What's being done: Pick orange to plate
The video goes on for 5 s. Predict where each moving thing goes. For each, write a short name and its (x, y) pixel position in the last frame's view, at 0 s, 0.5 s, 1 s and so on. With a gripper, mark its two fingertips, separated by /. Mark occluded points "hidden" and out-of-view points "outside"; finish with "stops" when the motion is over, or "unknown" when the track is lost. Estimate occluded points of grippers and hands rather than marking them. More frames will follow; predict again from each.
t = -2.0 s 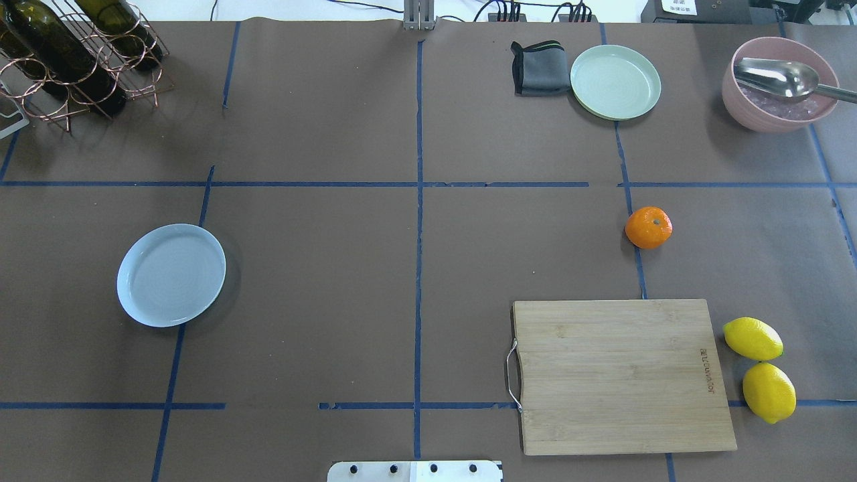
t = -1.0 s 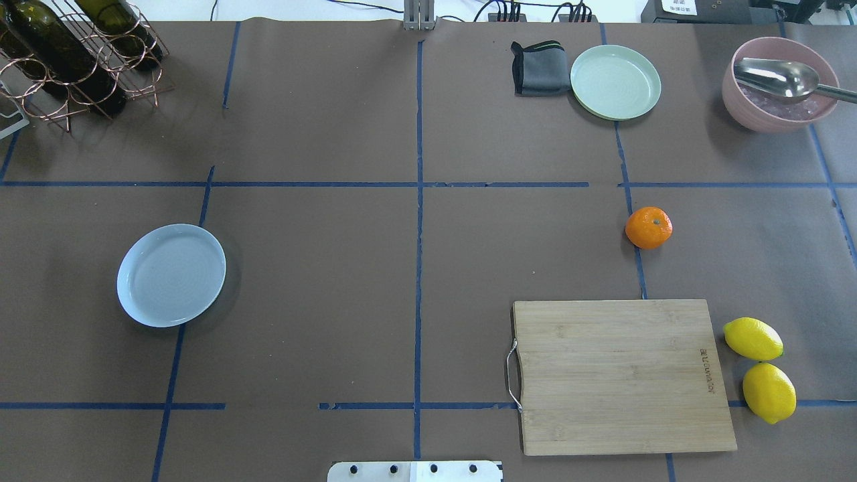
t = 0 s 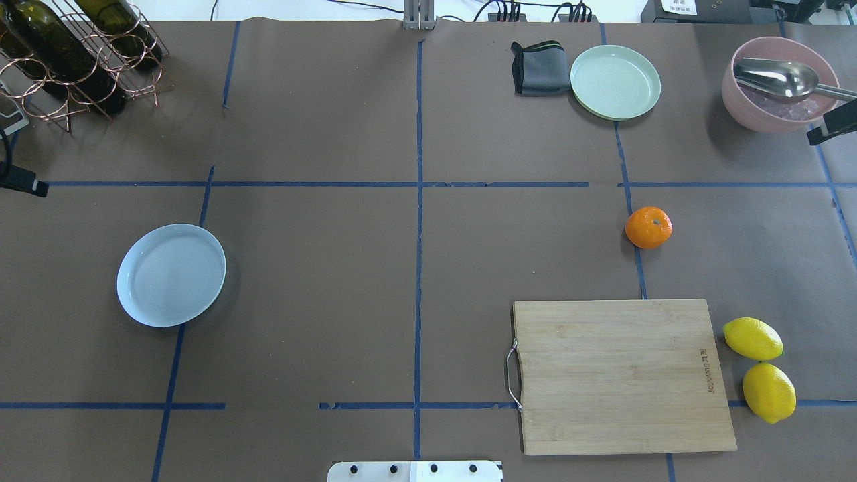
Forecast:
light blue plate: (171, 274) (171, 274) (171, 274) (171, 274) (171, 274) (172, 274) (174, 274) (190, 254) (219, 236) (309, 235) (400, 234)
robot's left gripper: (8, 195)/(56, 198) (65, 236)/(113, 234) (93, 258)/(139, 254) (104, 269)/(148, 266) (109, 272)/(148, 270) (124, 272)/(139, 272) (126, 274)/(127, 274) (145, 247)/(146, 247) (253, 201)/(255, 200) (348, 232)/(349, 232) (369, 252)/(371, 251)
robot's right gripper: (802, 141)/(849, 140) (770, 147)/(816, 148) (754, 151)/(801, 153) (752, 149)/(798, 152) (751, 149)/(798, 151) (751, 148)/(798, 151) (750, 146)/(797, 149) (746, 149)/(793, 152) (716, 163)/(766, 164) (689, 167)/(739, 168) (687, 168)/(737, 170)

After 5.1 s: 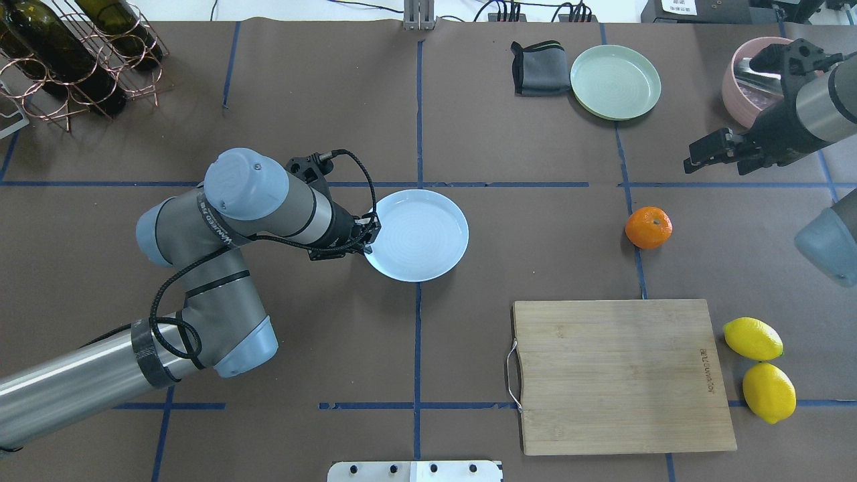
orange: (648, 228) (648, 228) (648, 228) (648, 228) (648, 228) (648, 228) (646, 228) (630, 219) (577, 217) (515, 220) (452, 222)
robot's left gripper: (370, 253)/(373, 252) (351, 249)/(379, 237) (314, 225)/(360, 205) (300, 219)/(346, 200) (299, 218)/(346, 199) (299, 218)/(346, 199) (298, 216)/(345, 197) (279, 203)/(328, 190) (221, 164)/(272, 163) (146, 159)/(197, 170) (73, 150)/(127, 161)
robot's right gripper: (687, 168)/(737, 170) (684, 171)/(734, 172) (653, 201)/(704, 199) (634, 219)/(683, 214) (621, 221)/(669, 215) (623, 226)/(670, 221) (623, 227)/(668, 222) (611, 220)/(648, 216) (549, 203)/(587, 203) (476, 202)/(515, 204) (427, 215)/(466, 215)

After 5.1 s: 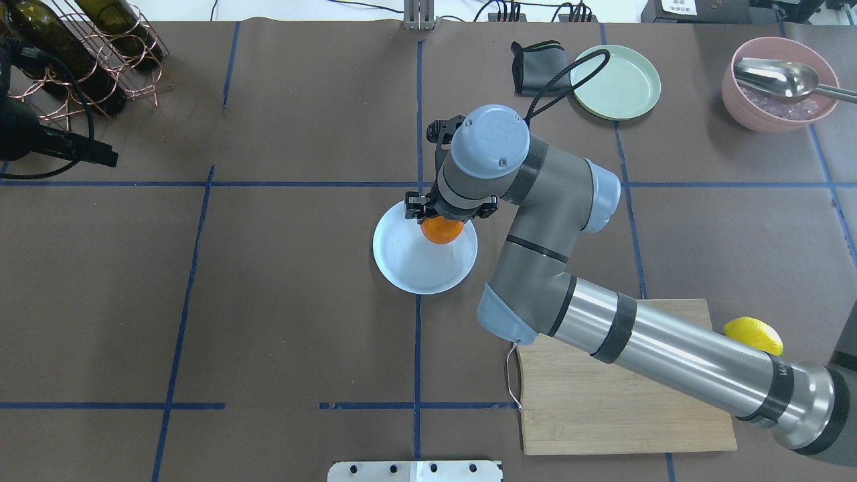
orange: (442, 222) (429, 234) stops
robot's left gripper: (61, 148)/(116, 160) (33, 147)/(89, 159) (14, 143)/(71, 153) outside/(36, 149) outside outside outside outside stops
robot's right gripper: (422, 219)/(461, 219) (410, 233)/(448, 232) (401, 225)/(451, 224) (462, 185)/(517, 182) (605, 155)/(660, 146) (759, 154)/(810, 141) outside outside outside outside outside

